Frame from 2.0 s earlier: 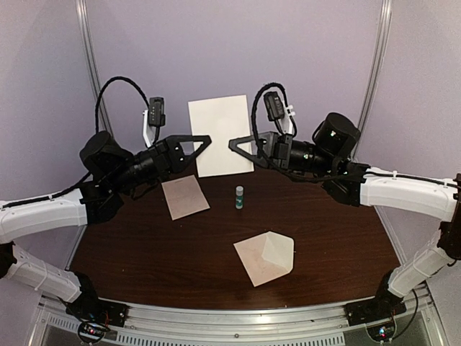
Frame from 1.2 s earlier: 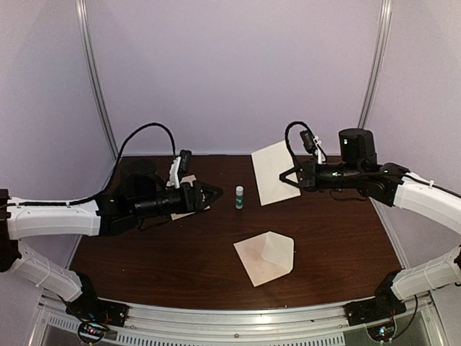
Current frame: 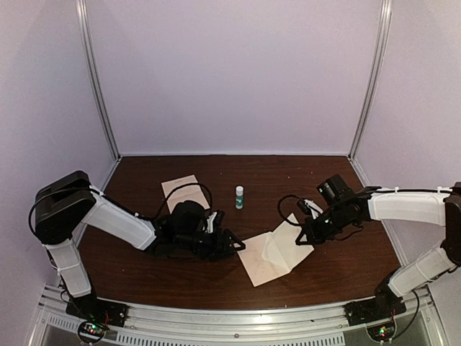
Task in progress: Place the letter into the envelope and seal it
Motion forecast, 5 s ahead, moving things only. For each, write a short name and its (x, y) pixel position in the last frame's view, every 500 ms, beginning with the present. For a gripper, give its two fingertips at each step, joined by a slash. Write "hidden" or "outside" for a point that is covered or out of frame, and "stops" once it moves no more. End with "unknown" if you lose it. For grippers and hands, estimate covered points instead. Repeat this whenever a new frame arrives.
cream folded letter: (292, 241) (291, 245) (288, 245) (285, 246) (280, 247) (274, 250) (270, 251) stops
robot's right gripper: (297, 243)/(297, 243) (297, 247)/(297, 247) (295, 247)/(295, 247) (291, 247)/(291, 247) (285, 248)/(285, 248) (277, 252)/(277, 252) (270, 255)/(273, 255) (270, 247)/(283, 248) (280, 251)/(285, 250) (282, 254)/(289, 254) (282, 256)/(285, 256)

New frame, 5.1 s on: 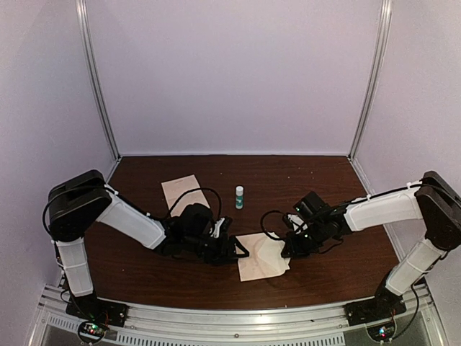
cream folded letter: (269, 254) (267, 254) (264, 254) (263, 255) (262, 256) (262, 257) (261, 256) (260, 256) stops
robot's left gripper: (238, 260)/(248, 255) (238, 260)/(248, 255) (238, 260)/(249, 255) (238, 260)/(249, 255) (236, 262)/(248, 258) (236, 267)/(249, 263) (236, 268)/(248, 264) (236, 269)/(247, 266) (237, 270)/(247, 267) (235, 270)/(244, 268) (233, 265)/(243, 263)
robot's right gripper: (282, 256)/(283, 256) (279, 257)/(279, 257) (275, 258)/(275, 258) (272, 259)/(273, 259) (273, 256)/(278, 256) (275, 265)/(280, 265) (274, 268)/(279, 268) (272, 269)/(275, 269) (270, 269)/(272, 270) (271, 259)/(277, 259) (273, 258)/(279, 258)

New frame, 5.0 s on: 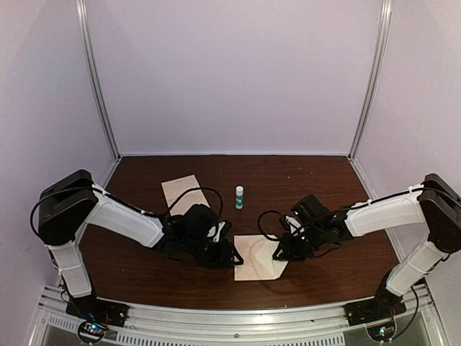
cream folded letter: (257, 257) (256, 257) (256, 257) (256, 257) (257, 256) (257, 256) (256, 257) (256, 257) (256, 248) (256, 240) (256, 232)
pale pink envelope: (259, 257) (259, 257) (259, 257) (259, 257) (259, 257) (260, 257) (260, 258) (260, 258) (261, 248) (260, 240) (260, 232)
robot's left gripper: (233, 264)/(242, 262) (233, 261)/(243, 259) (234, 261)/(243, 259) (234, 261)/(243, 259) (235, 261)/(242, 260) (235, 261)/(242, 260) (235, 262)/(242, 260) (235, 262)/(242, 260) (229, 260)/(241, 256) (231, 241)/(240, 236) (235, 232)/(239, 230)
robot's right gripper: (273, 258)/(278, 258) (271, 255)/(274, 256) (268, 256)/(269, 256) (266, 256)/(266, 256) (267, 257)/(267, 257) (269, 254)/(269, 254) (264, 255)/(267, 257) (266, 258)/(266, 258) (267, 249)/(267, 249) (267, 235)/(267, 235) (269, 232)/(269, 232)

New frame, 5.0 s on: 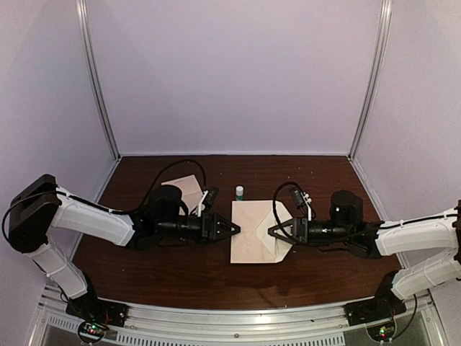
cream folded letter: (256, 231) (256, 231) (255, 229) (255, 229) (256, 228) (256, 227) (258, 222) (252, 218) stops
pale pink envelope: (260, 231) (259, 231) (259, 229) (258, 229) (259, 228) (259, 227) (260, 222) (255, 218) (254, 217) stops
robot's left gripper: (235, 232)/(239, 230) (237, 230)/(238, 230) (237, 227)/(237, 227) (236, 226)/(236, 226) (236, 227)/(236, 227) (237, 227)/(237, 227) (236, 224)/(236, 224) (236, 225)/(236, 224) (238, 225)/(238, 225) (236, 223)/(236, 223) (237, 221)/(237, 221)
robot's right gripper: (269, 232)/(269, 232) (268, 231)/(268, 231) (268, 230)/(268, 230) (268, 228)/(268, 228) (270, 228)/(270, 228) (270, 227)/(270, 227) (273, 217)/(273, 217) (270, 214)/(270, 214) (259, 220)/(259, 220) (267, 211)/(269, 215) (266, 215)/(268, 217)

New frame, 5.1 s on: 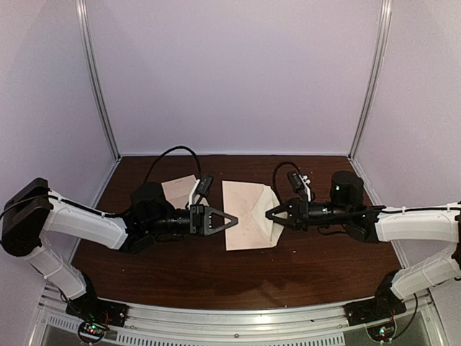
cream folded letter: (250, 216) (248, 219) (243, 223) (238, 226) (236, 226) (236, 227) (236, 229) (236, 230) stops
pale pink envelope: (252, 216) (250, 220) (244, 224) (239, 227) (238, 226) (237, 227) (238, 229) stops
robot's right gripper: (266, 215)/(267, 216) (266, 217)/(266, 217) (259, 222)/(259, 222) (250, 226)/(250, 226) (251, 223)/(252, 225) (255, 207)/(256, 209) (254, 203)/(254, 204) (251, 205)/(251, 205) (250, 205)/(250, 206) (249, 221)/(249, 222) (243, 223)/(243, 223)

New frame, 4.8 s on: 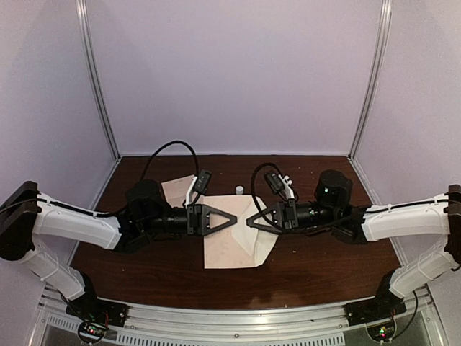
cream folded letter: (234, 231) (232, 232) (233, 231) (233, 234) (235, 233) (256, 228) (267, 244) (272, 246) (278, 248) stops
pale pink envelope: (238, 231) (238, 232) (238, 231) (238, 234) (238, 233) (261, 228) (272, 244) (277, 246) (282, 248) stops
robot's left gripper: (236, 220)/(236, 220) (237, 222)/(237, 222) (235, 218)/(235, 218) (235, 217)/(235, 217) (235, 218)/(236, 218) (211, 211)/(219, 208) (211, 222)/(221, 219) (209, 226)/(220, 223) (207, 225)/(219, 222) (211, 224)/(223, 222) (203, 220)/(215, 217)
robot's right gripper: (247, 224)/(247, 224) (240, 225)/(240, 225) (244, 222)/(245, 224) (244, 227)/(244, 227) (241, 227)/(241, 227) (268, 221)/(268, 221) (270, 245)/(271, 246) (271, 236)/(284, 238) (279, 237)/(298, 236) (284, 234)/(300, 232) (283, 238)/(296, 238)

